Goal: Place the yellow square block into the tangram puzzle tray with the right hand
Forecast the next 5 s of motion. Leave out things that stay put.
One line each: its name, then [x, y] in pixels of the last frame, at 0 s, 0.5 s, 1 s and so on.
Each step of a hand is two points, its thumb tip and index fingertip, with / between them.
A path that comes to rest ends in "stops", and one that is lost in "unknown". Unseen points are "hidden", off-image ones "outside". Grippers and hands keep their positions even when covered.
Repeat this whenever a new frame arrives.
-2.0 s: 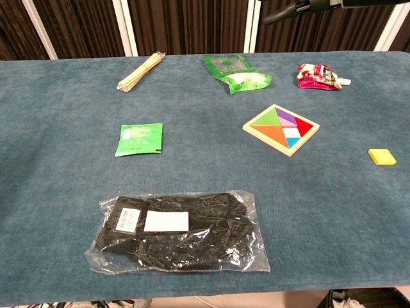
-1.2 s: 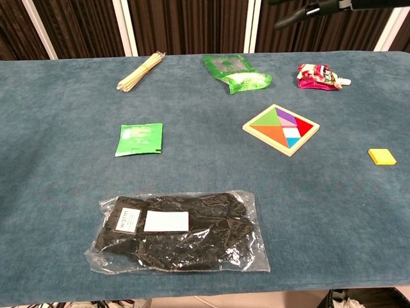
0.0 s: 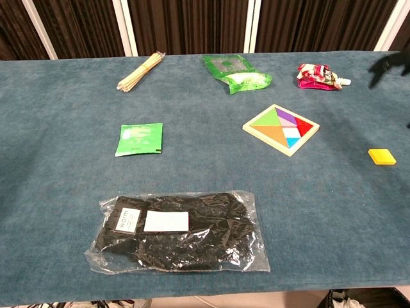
yellow square block: [382, 157] [382, 157] [382, 157] [382, 157] [381, 157] [380, 157] [371, 133] [327, 123] [302, 122] [294, 126] [291, 129]
black five-fingered robot hand: [407, 126]/[370, 87] [409, 156]/[388, 132] [398, 159]/[382, 138] [391, 163]/[378, 144] [388, 165]/[376, 149] [384, 165]/[374, 149] [375, 142]/[366, 126] [331, 130]/[323, 116] [304, 129]/[299, 115] [296, 132]/[291, 119] [293, 135]/[289, 122]

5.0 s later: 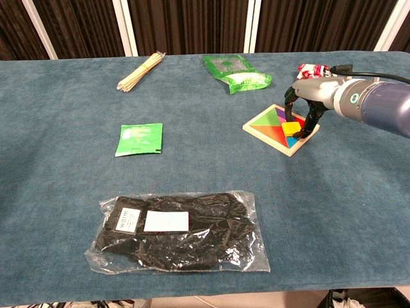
black five-fingered robot hand: [293, 135]/[289, 122] [293, 135]/[290, 123] [295, 134]/[290, 121] [294, 135]/[290, 122] [293, 135]/[290, 122] [293, 135]/[290, 123] [293, 133]/[288, 122] [293, 134]/[288, 124] [291, 131]/[284, 120] [341, 97]/[320, 56] outside

